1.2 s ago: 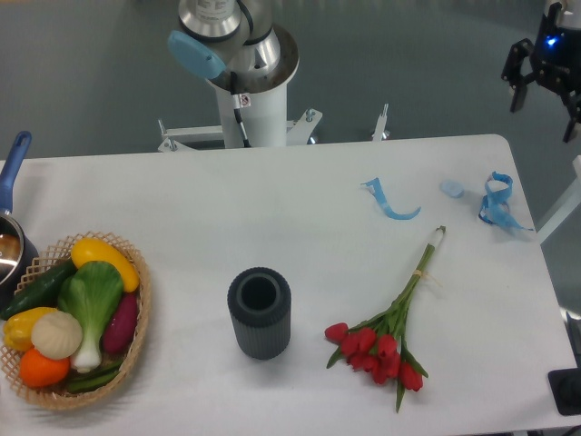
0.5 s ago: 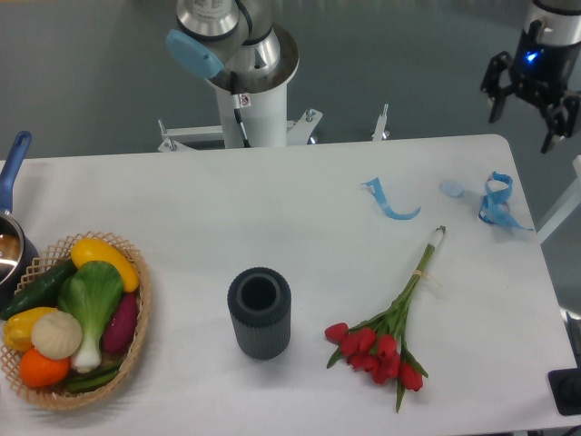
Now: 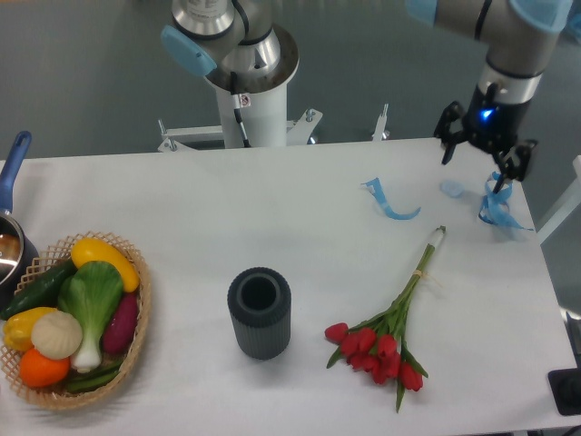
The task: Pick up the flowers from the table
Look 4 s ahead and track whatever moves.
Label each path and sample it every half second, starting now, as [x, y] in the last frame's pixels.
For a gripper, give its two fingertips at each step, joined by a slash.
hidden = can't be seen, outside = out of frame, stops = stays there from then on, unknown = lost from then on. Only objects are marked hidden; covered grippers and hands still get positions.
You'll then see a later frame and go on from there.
bouquet of red tulips: [389, 327] [389, 327] [389, 327] [389, 327] [389, 327] [389, 327] [389, 327] [403, 326] [420, 324]
gripper: [494, 188]/[447, 163] [461, 240]/[416, 215] [433, 275]/[389, 250] [430, 290]/[387, 265] [424, 299]/[382, 273] [426, 303]/[386, 279] [410, 298]/[400, 292] [417, 299]/[415, 298] [446, 286]/[444, 286]

